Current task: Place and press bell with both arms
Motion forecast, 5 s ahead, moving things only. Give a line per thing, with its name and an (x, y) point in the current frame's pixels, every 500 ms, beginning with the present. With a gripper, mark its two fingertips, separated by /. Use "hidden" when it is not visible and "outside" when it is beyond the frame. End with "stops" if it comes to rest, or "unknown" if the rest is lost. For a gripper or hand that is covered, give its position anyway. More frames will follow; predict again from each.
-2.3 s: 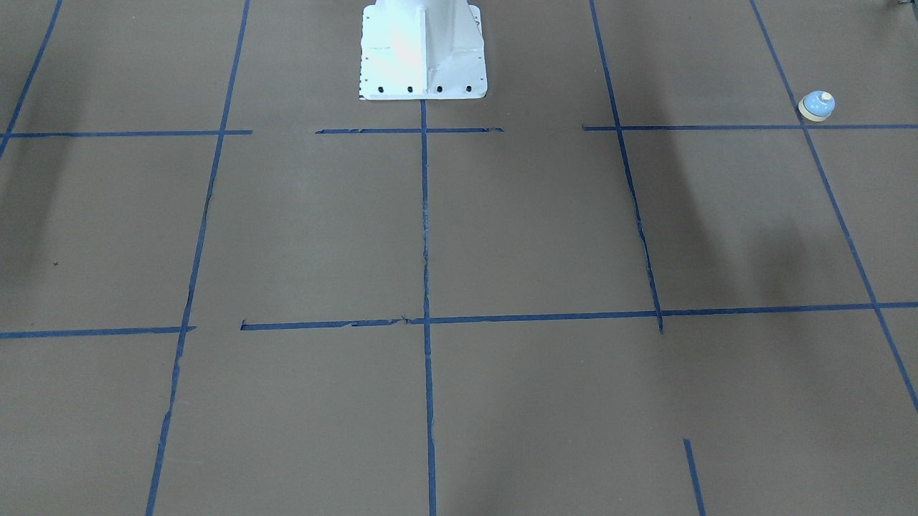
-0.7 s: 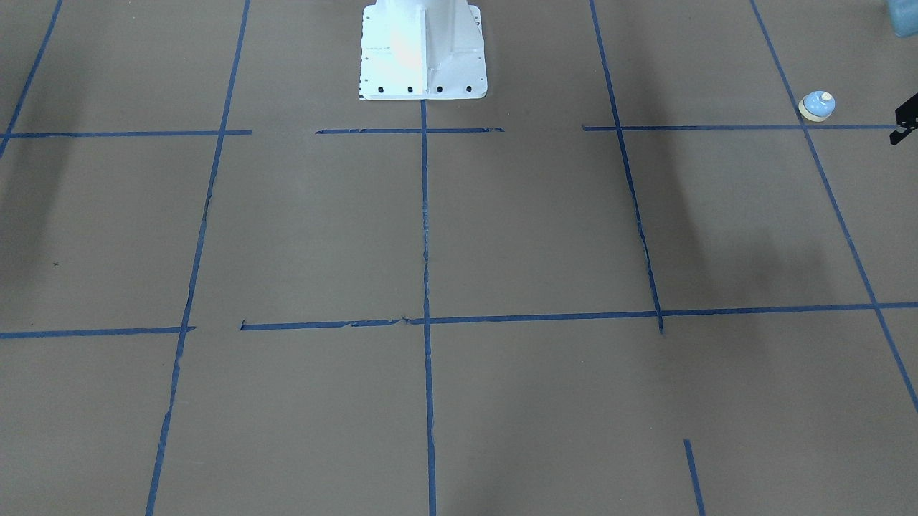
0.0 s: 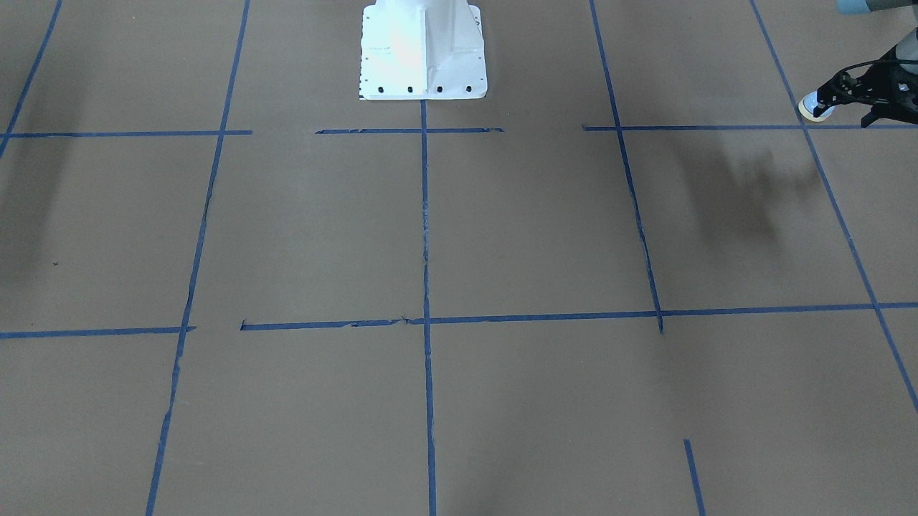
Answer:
light blue bell: (816, 106) (816, 106) (816, 106) (816, 106) (803, 121) (786, 138) (770, 155) (688, 185) (602, 216) (531, 245) (485, 274)
robot's left gripper: (863, 124)/(818, 115) (846, 115)/(804, 105) (842, 110)/(803, 100) (841, 110)/(802, 100) (829, 113)/(801, 105) (808, 128)/(779, 119) (780, 161)/(751, 153) (733, 200)/(702, 193) (638, 219)/(603, 214) (527, 250)/(492, 253) (460, 285)/(425, 293)

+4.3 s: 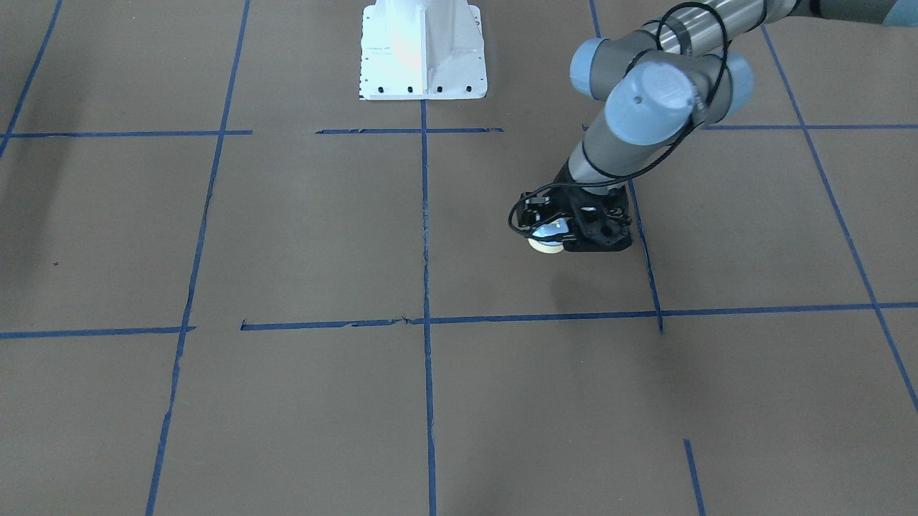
light blue bell: (548, 235) (502, 264) (456, 293) (429, 310) stops
robot's left gripper: (563, 234)/(528, 234) (475, 276)/(439, 282) (451, 295)/(416, 302) (443, 292)/(404, 298) (447, 292)/(395, 300) (518, 290)/(462, 294) (671, 268)/(613, 261) (883, 241)/(819, 227) outside outside outside
robot's right gripper: outside outside outside outside outside outside outside outside outside (28, 200)/outside (262, 226)/(204, 238)

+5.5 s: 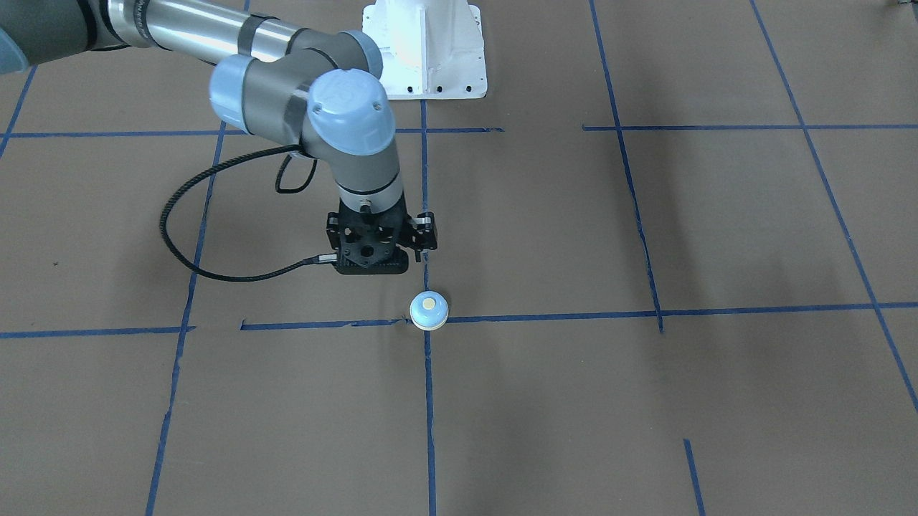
robot's right gripper: (414, 255)/(360, 257) (451, 293)/(425, 292) (437, 303)/(437, 303) (439, 301)/(439, 301) (434, 302)/(434, 302) (442, 303)/(442, 303) (431, 320)/(395, 320) (274, 327)/(207, 338) (35, 307)/outside outside outside

